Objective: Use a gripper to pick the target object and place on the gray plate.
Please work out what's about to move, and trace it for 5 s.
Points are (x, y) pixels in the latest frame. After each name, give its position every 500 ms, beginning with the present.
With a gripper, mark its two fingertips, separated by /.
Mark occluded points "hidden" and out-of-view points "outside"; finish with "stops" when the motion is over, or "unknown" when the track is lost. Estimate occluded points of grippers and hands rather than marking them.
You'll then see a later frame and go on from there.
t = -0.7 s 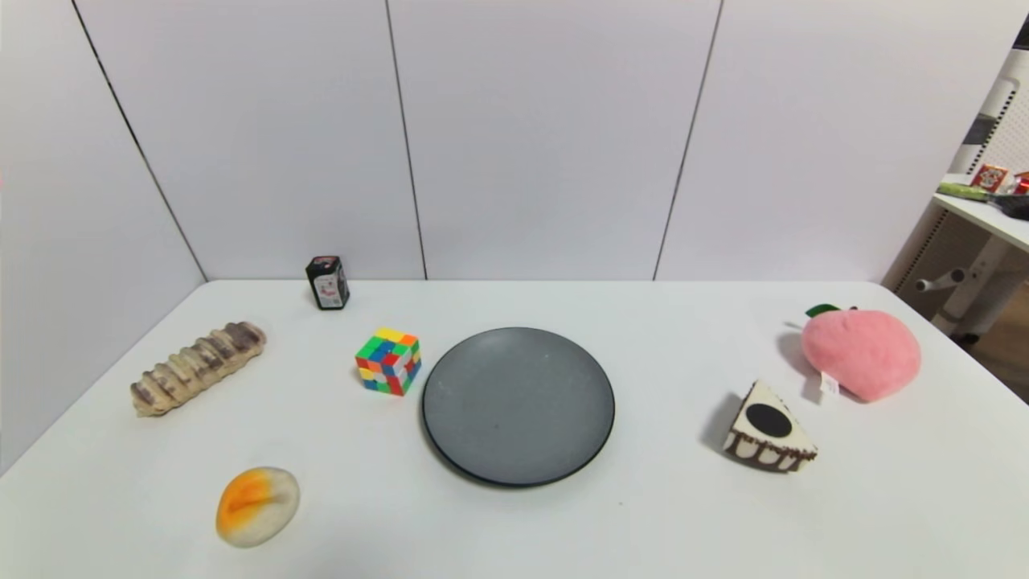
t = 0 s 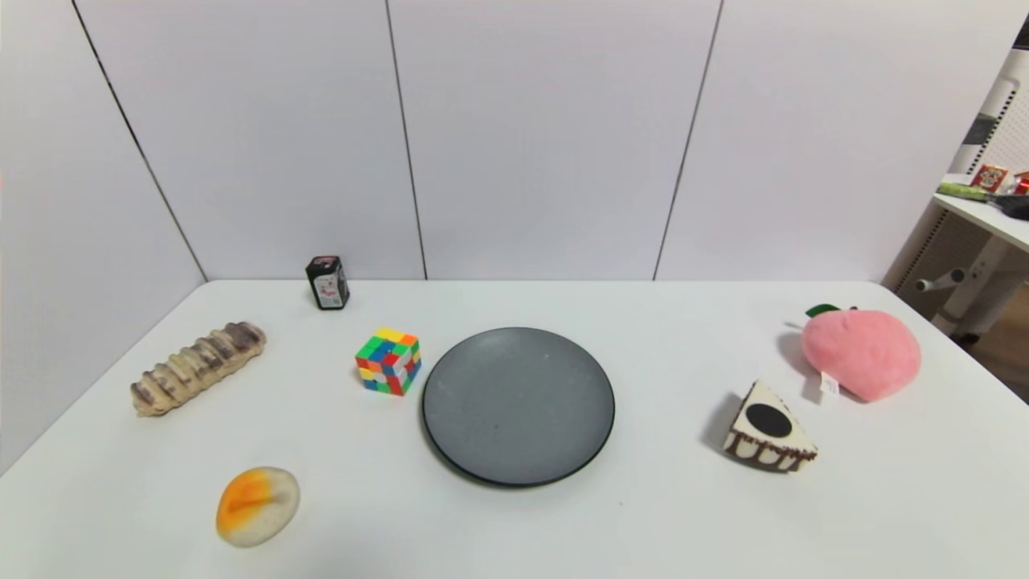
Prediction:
small black printed box: (326, 281) (326, 281) (326, 281) (326, 281) (326, 281) (326, 281) (326, 281) (326, 281) (326, 281) (331, 281) (320, 253)
robot's left gripper: outside outside outside outside/(23, 323) (47, 172)/(161, 184) (201, 187)/(281, 195) (274, 243)/(336, 250) (302, 268)/(358, 273) (310, 275)/(364, 280) (325, 277)/(349, 278) (315, 248)/(340, 250)

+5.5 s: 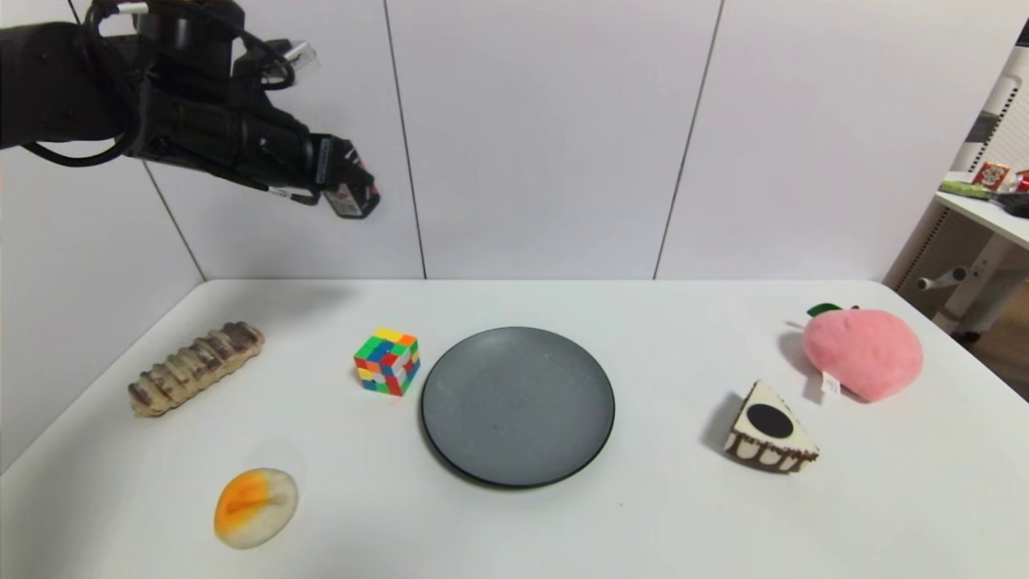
small black printed box: (347, 185) (500, 219) (546, 333) (532, 364) (529, 367) stops
robot's left gripper: (341, 174)/(368, 177) (499, 208)/(527, 221) (548, 323)/(572, 341) (530, 352)/(553, 371) (522, 344)/(561, 375) (476, 194)/(537, 224) (217, 91)/(303, 119) outside/(112, 334) outside outside outside

